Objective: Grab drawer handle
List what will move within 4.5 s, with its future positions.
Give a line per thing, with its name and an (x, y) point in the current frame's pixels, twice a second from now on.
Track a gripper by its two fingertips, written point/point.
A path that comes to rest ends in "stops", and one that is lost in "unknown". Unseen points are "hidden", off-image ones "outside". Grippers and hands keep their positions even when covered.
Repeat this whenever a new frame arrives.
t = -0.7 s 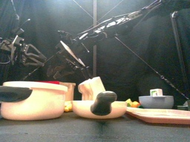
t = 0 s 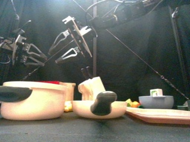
left gripper: (47, 58)/(44, 65) (50, 60)/(46, 66) (50, 62)/(46, 69) (49, 63)/(44, 69) (46, 64)/(42, 70) (45, 64)/(41, 71) stops
right gripper: (49, 54)/(56, 62) (40, 59)/(47, 70) (33, 67)/(42, 79) (27, 64)/(40, 72) (33, 74)/(46, 80) (36, 81)/(50, 87) (36, 87)/(51, 92) (38, 90)/(53, 95) (38, 91)/(51, 96) (40, 92)/(47, 95)

